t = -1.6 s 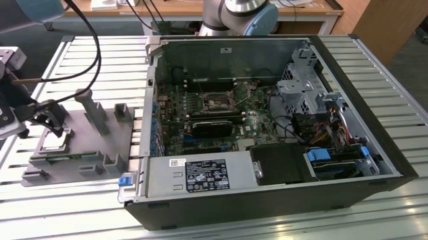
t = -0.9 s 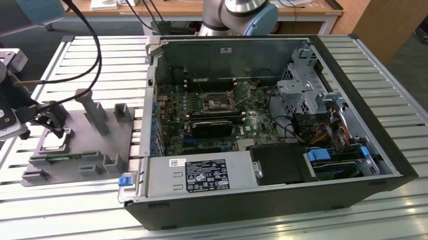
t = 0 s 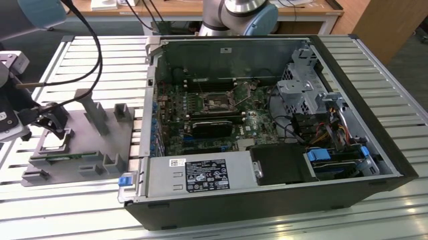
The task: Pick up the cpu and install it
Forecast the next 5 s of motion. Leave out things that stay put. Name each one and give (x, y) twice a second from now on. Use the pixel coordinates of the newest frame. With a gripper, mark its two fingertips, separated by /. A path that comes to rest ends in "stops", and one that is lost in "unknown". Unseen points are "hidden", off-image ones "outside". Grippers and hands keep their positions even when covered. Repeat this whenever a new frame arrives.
gripper: (66, 150)/(36, 152) (67, 150)/(36, 153) (67, 151)/(36, 153) (67, 151)/(37, 153) (68, 151)/(37, 153) (69, 152)/(39, 154) (70, 152)/(41, 154) (72, 151)/(42, 154) (71, 153)/(45, 154) stops

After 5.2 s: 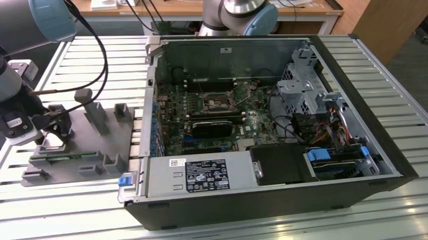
silver square CPU: (54, 140) (54, 140) (54, 140) (52, 138) (49, 136) (48, 135) (46, 133) (45, 132) stops
gripper: (70, 153)/(48, 155) (70, 153)/(48, 155) (69, 153)/(49, 155) (67, 151)/(47, 153) (65, 149)/(45, 151) (63, 148)/(43, 150) (62, 147)/(42, 149) (61, 146)/(41, 148) stops

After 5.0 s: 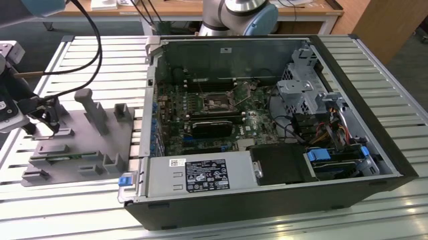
silver square CPU: (43, 130) (42, 129) (41, 128) (40, 127) (38, 124) (36, 122) (34, 120) (31, 118) (28, 114) (25, 111) (23, 109)
gripper: (60, 144)/(40, 146) (59, 143)/(39, 145) (58, 142)/(37, 144) (57, 140)/(36, 142) (55, 139)/(34, 141) (54, 137)/(32, 139) (52, 135)/(30, 137) (50, 133)/(28, 135) (47, 130)/(24, 132) (44, 127)/(21, 129) (41, 124)/(18, 126)

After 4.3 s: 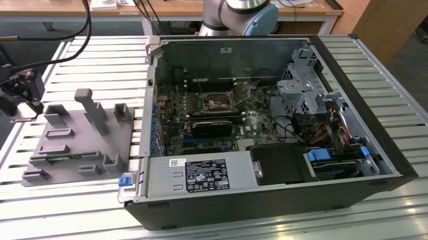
silver square CPU: (26, 112) (24, 110) (22, 107) (20, 105) (18, 103) (17, 102) (16, 100) (15, 99) (13, 97) (12, 95) (10, 94)
gripper: (45, 128)/(22, 130) (42, 125)/(19, 127) (40, 123)/(17, 125) (39, 121)/(15, 123) (38, 119)/(14, 121) (36, 118)/(12, 120) (35, 117)/(11, 119) (34, 116)/(9, 118) (33, 114)/(8, 116) (32, 113)/(7, 115) (30, 112)/(5, 114)

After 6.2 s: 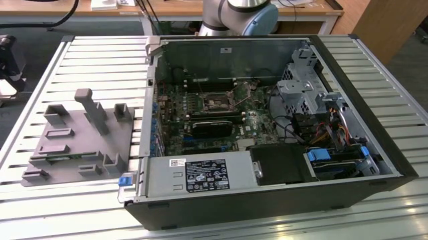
silver square CPU: (5, 88) (2, 84) (0, 81) hidden hidden hidden (0, 63) (6, 63) (11, 62) (17, 62) (22, 61)
gripper: (27, 108)/(1, 110) (24, 105)/outside (19, 99)/outside (14, 93)/outside (8, 87)/outside (6, 84)/outside (13, 84)/outside (23, 83)/outside (30, 83)/(2, 84) (38, 82)/(10, 84) (45, 82)/(17, 83)

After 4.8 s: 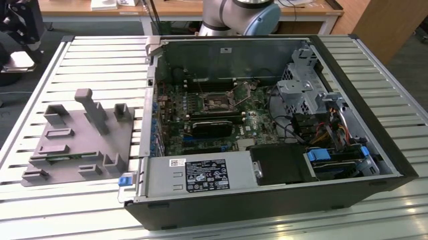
silver square CPU: (20, 61) (26, 61) (32, 61) (38, 60) (43, 60) (49, 60) (55, 59) (59, 59) (63, 59) (73, 59) (78, 59)
gripper: (42, 82)/(14, 84) (49, 81)/(20, 83) (54, 81)/(26, 83) (59, 81)/(31, 82) (64, 80)/(37, 82) (70, 80)/(42, 82) (74, 80)/(47, 81) (79, 79)/(52, 81) (84, 79)/(57, 81) (92, 78)/(65, 80) (97, 78)/(70, 80)

